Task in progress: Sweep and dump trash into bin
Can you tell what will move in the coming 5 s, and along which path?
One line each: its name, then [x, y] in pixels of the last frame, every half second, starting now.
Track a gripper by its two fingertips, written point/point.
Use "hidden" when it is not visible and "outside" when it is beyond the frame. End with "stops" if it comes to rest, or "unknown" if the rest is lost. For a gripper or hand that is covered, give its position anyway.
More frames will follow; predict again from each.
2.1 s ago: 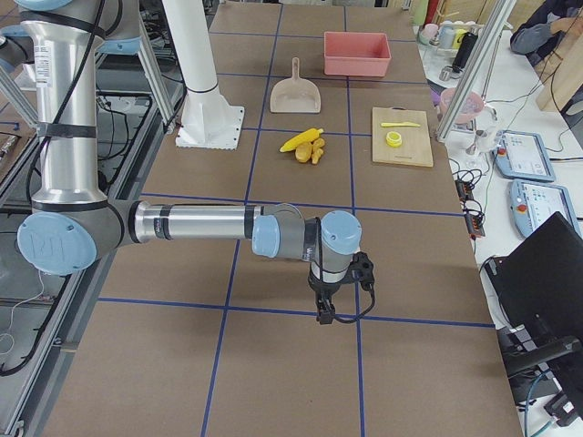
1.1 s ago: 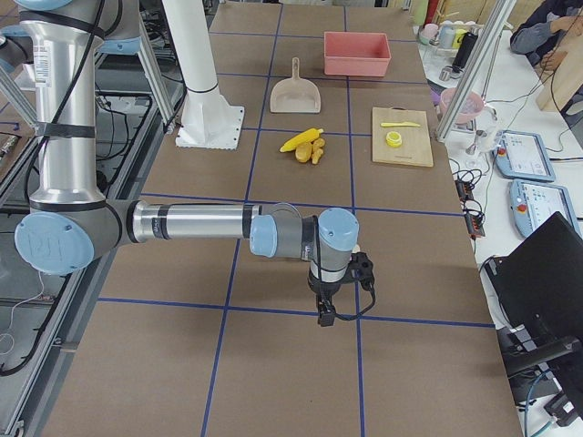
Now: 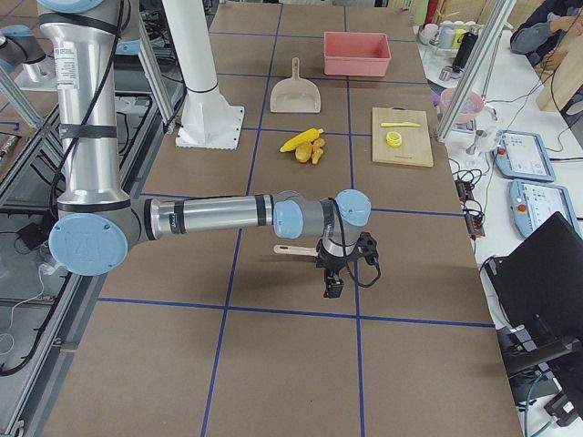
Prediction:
beige hand brush with black bristles: [321, 252] [321, 252] [321, 252] [321, 252] [321, 252] [321, 250] [332, 235] [338, 223] [339, 209] [338, 194] [334, 175]
robot's left gripper: outside outside outside outside outside [349, 10]/[340, 18] [337, 33]/[324, 39] [322, 48]/[306, 52] [317, 48]/[299, 51] [310, 51]/[292, 53] [314, 63]/[296, 65]
robot's right gripper: [319, 268]/[327, 295] [312, 247]/[315, 272] [304, 236]/[305, 261] [298, 233]/[299, 257] [290, 239]/[291, 262] [289, 246]/[289, 255] [298, 234]/[299, 240] [308, 226]/[309, 232] [303, 215]/[304, 222] [305, 197]/[306, 204] [303, 167]/[303, 174]

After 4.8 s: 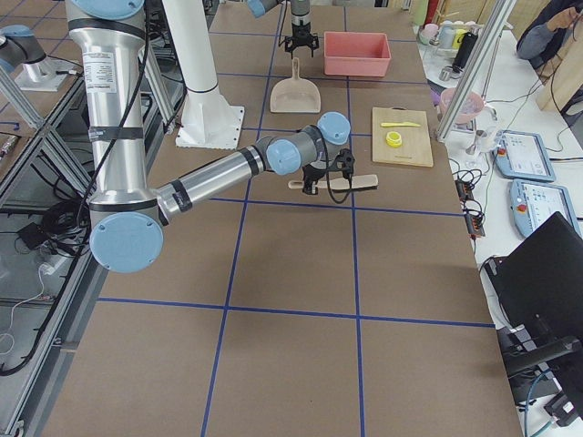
beige hand brush with black bristles: [337, 184] [329, 160] [319, 160] [308, 164] [300, 165] [293, 163] [286, 160] [286, 159] [285, 158] [285, 153] [286, 147]
robot's left gripper: [313, 57]/[294, 59] [314, 68]/[297, 70] [309, 71]/[291, 71] [306, 70]/[289, 70] [305, 68]/[287, 67] [303, 66]/[286, 65] [303, 68]/[286, 67] [303, 67]/[285, 67] [301, 68]/[284, 67] [304, 73]/[287, 73] [300, 75]/[291, 75]
robot's right gripper: [304, 183]/[305, 189] [295, 154]/[295, 161] [281, 150]/[281, 156] [276, 160]/[276, 167] [273, 161]/[273, 167] [265, 159]/[265, 165] [260, 156]/[260, 162] [260, 154]/[260, 160] [259, 153]/[259, 159] [258, 153]/[258, 159] [259, 146]/[259, 152]

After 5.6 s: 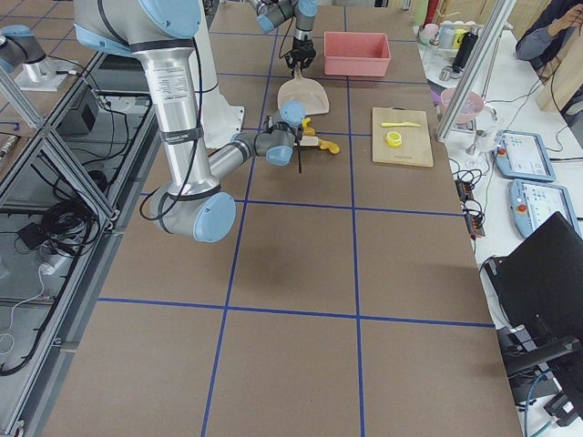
beige hand brush with black bristles: [286, 140] [288, 134] [290, 127] [291, 119] [300, 119] [308, 120] [314, 126] [314, 146] [312, 145] [309, 140] [307, 135]
beige dustpan: [302, 95] [307, 99] [312, 104] stops
brown toy potato: [308, 133] [310, 127] [312, 121] [316, 113] hidden hidden hidden hidden hidden hidden [321, 114]
robot's left gripper: [301, 76]/[295, 76] [307, 82]/[300, 82] [309, 84]/[302, 85] stops
robot's right gripper: [262, 136]/[262, 142] [265, 130]/[265, 135] [267, 122]/[267, 128] [269, 113]/[269, 119] [269, 108]/[269, 113] [276, 104]/[275, 110] [289, 120]/[289, 126] [289, 146]/[290, 152] [279, 153]/[280, 159] [281, 145]/[281, 151] [281, 136]/[282, 141]

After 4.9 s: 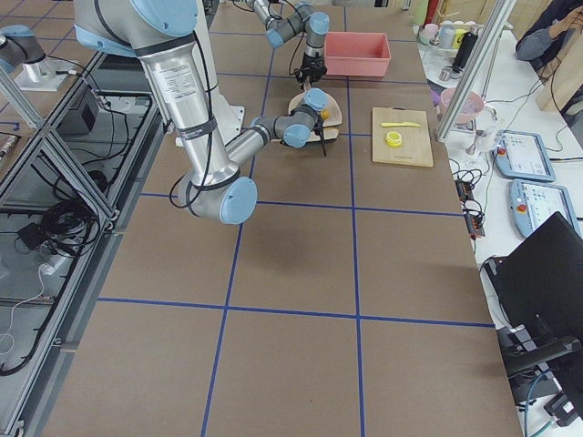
beige hand brush with black bristles: [307, 136] [304, 128] [302, 121] [303, 117] [305, 113] [306, 114] [302, 125] [297, 135] [282, 137] stops
robot's right gripper: [281, 137]/[282, 142] [280, 128]/[281, 134] [279, 121]/[280, 127] [279, 115]/[280, 120] [280, 110]/[280, 115] [285, 108]/[285, 114] [290, 124]/[290, 129] [268, 131]/[268, 137] [253, 134]/[253, 140] [253, 135]/[253, 140] [258, 132]/[258, 137]

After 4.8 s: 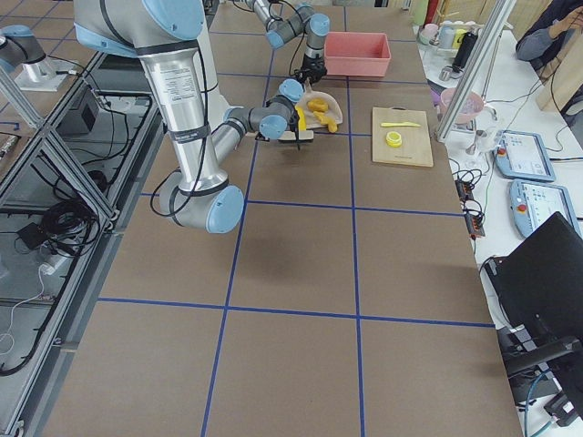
beige hand brush with black bristles: [281, 136] [288, 140] [288, 139] [283, 136] [284, 129] [291, 123] [302, 121] [313, 120] [330, 134] [339, 173] [342, 192]
yellow toy corn cob: [300, 120] [300, 120] [300, 120] [300, 121] [305, 116] [307, 114] [308, 113] [309, 113] [312, 117] hidden hidden
robot's right gripper: [256, 133]/[256, 139] [263, 134]/[263, 139] [257, 141]/[257, 146] [256, 133]/[256, 138] [258, 125]/[258, 130] [261, 119]/[261, 124] [269, 115]/[268, 120] [287, 120]/[286, 125] [304, 149]/[304, 155] [307, 189]/[308, 194] [310, 204]/[312, 209]

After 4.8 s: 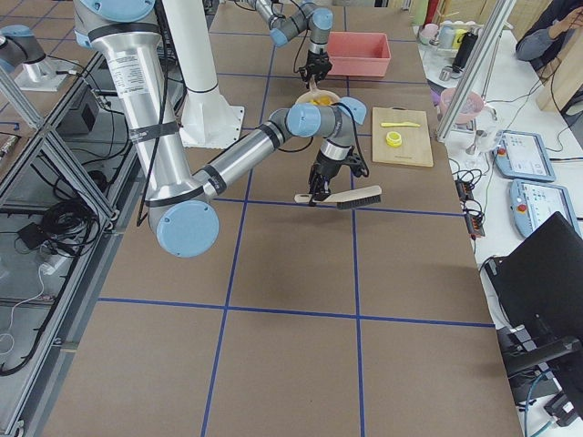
beige hand brush with black bristles: [344, 198] [338, 183] [332, 169] [326, 157] [320, 151] [315, 145] [314, 138] [318, 130] [320, 126] [321, 122] [322, 120]
tan toy ginger root: hidden hidden hidden hidden hidden [329, 124] [329, 122] [328, 119] [329, 116] stops
robot's right gripper: [309, 200]/[311, 205] [312, 204]/[314, 209] [309, 179]/[311, 184] [294, 162]/[297, 167] [290, 159]/[292, 164] [285, 153]/[287, 158] [287, 140]/[289, 145] [293, 132]/[295, 137] [298, 130]/[300, 135] [297, 124]/[298, 129] [295, 122]/[296, 127]

